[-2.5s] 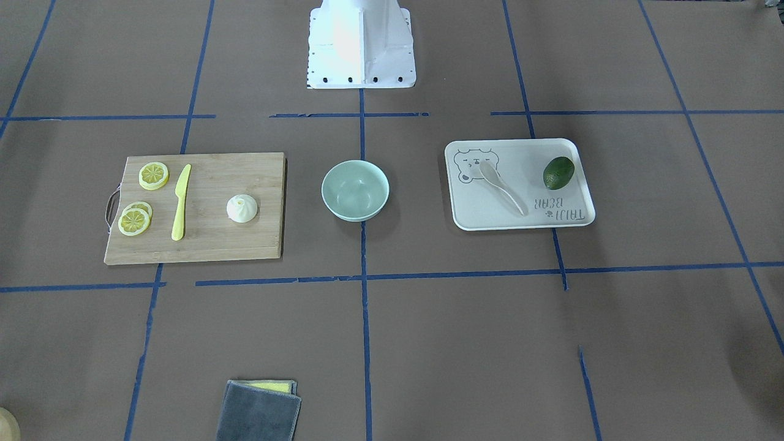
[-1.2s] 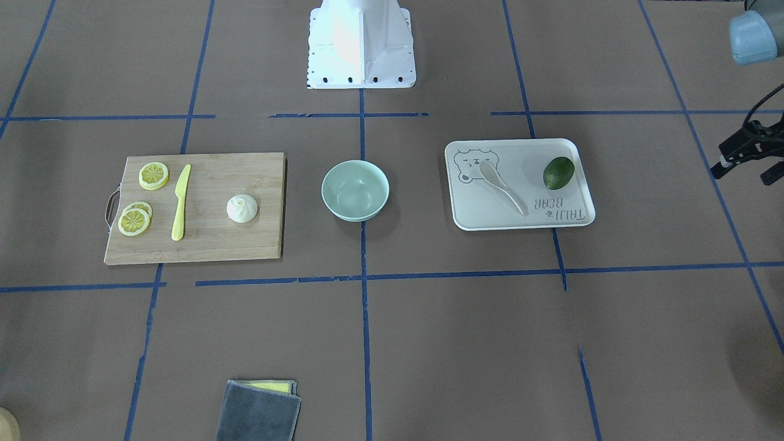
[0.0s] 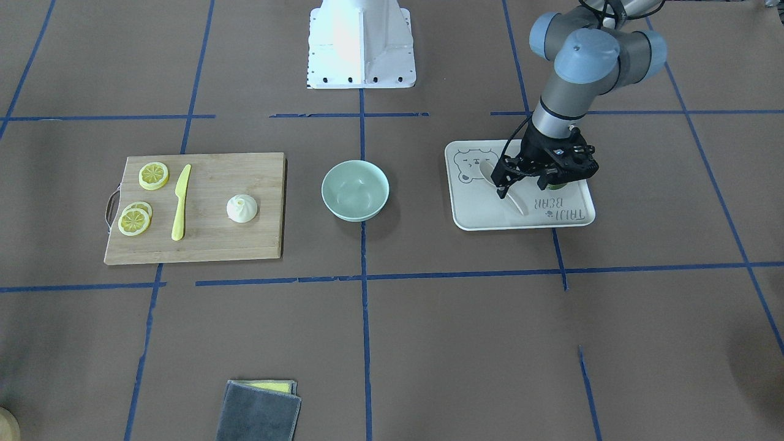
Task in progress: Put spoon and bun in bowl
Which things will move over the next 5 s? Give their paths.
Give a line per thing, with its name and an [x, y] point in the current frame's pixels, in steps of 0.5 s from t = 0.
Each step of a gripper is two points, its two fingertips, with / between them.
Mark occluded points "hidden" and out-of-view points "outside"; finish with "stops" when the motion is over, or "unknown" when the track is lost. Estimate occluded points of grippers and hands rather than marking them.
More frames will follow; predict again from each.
white spoon: [500, 185] [500, 185] [500, 185] [500, 185] [500, 186] [496, 185] [483, 180] [468, 176] [424, 187] [396, 188] [369, 189]
robot's left gripper: [540, 189]/[503, 196] [528, 197]/[492, 205] [529, 201]/[497, 209] [524, 199]/[494, 207] [518, 201]/[498, 207] [512, 203]/[506, 204] [512, 196]/[506, 198] [482, 192]/[475, 194] [435, 204]/[428, 207] [398, 212]/[392, 215] [375, 205]/[369, 207]
robot's right gripper: outside outside outside outside outside outside outside [18, 190]/outside [117, 195]/[66, 195] [202, 190]/[154, 189] [234, 188]/[187, 187]

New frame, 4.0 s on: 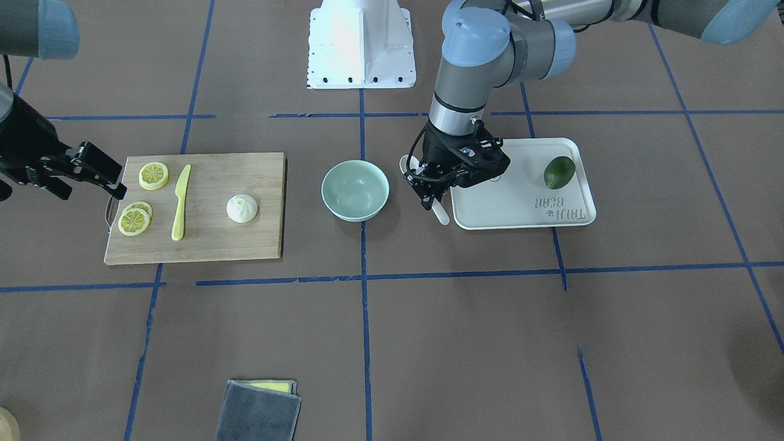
white spoon: [423, 187] [396, 188] [368, 189] [362, 192] [362, 197] stops
white bun: [241, 208] [241, 208] [241, 208] [241, 208] [241, 208] [241, 208] [241, 208] [241, 208] [248, 206] [262, 200] [311, 185]
robot's left gripper: [433, 205]/[427, 207] [397, 212]/[391, 214] [375, 205]/[369, 207] [381, 203]/[361, 209] [405, 184]/[365, 197] [439, 175]/[397, 187] [449, 178]/[407, 190] [452, 178]/[410, 191] [463, 180]/[421, 193] [533, 193]/[485, 204] [659, 201]/[603, 208]
robot's right gripper: [120, 195]/[69, 194] [204, 190]/[156, 189] [235, 187]/[188, 187] [247, 194]/[200, 193] [253, 209]/[207, 207] [259, 218]/[215, 216] [267, 211]/[224, 209] [262, 210]/[225, 209] [250, 211]/[239, 211] [265, 201]/[257, 201] [315, 186]/[310, 187]

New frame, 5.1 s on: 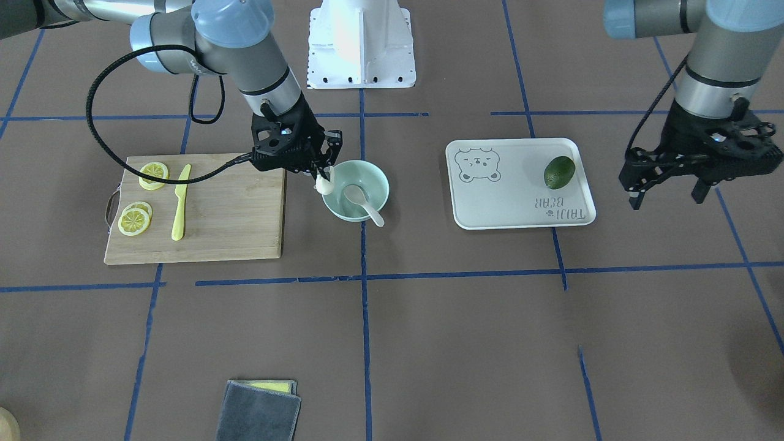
white bun: [325, 181] [344, 179] [355, 179] [350, 183] [349, 184] [351, 183] stops
robot's left gripper: [692, 201]/[634, 206] outside/[731, 187] outside outside outside outside outside outside outside outside outside
robot's right gripper: [327, 182]/[321, 183] [352, 180]/[346, 182] [367, 177]/[335, 184] [370, 176]/[326, 185] [369, 177]/[324, 186] [348, 191]/[302, 199] [247, 196]/[196, 208] [66, 199]/[9, 217] outside outside outside

